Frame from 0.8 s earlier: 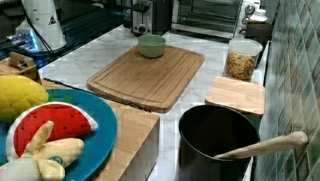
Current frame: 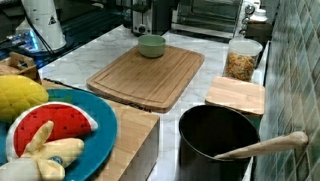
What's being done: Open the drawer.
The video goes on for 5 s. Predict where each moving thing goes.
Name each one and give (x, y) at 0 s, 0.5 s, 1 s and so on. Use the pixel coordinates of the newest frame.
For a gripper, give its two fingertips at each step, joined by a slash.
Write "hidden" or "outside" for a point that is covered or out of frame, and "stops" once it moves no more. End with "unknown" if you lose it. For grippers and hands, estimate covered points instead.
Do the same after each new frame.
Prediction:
wooden drawer with black handle: (77, 130) (77, 130) (77, 130) (77, 130) (77, 130) (77, 130) (77, 130) (78, 127) (82, 123) (87, 117) (101, 101)
black robot gripper: outside outside outside (103, 55)/(126, 49) (98, 74)/(122, 65) (91, 95)/(116, 84) (86, 104)/(111, 95) (91, 105)/(116, 97) (95, 101)/(121, 93) (102, 95)/(128, 88) (118, 80)/(142, 74)

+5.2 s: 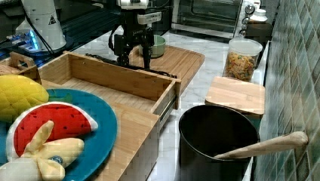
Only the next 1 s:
wooden drawer with black handle: (107, 94) (110, 91) (114, 87)
black robot gripper: (124, 74)/(147, 69) (127, 70)/(149, 65) (130, 66)/(152, 62)

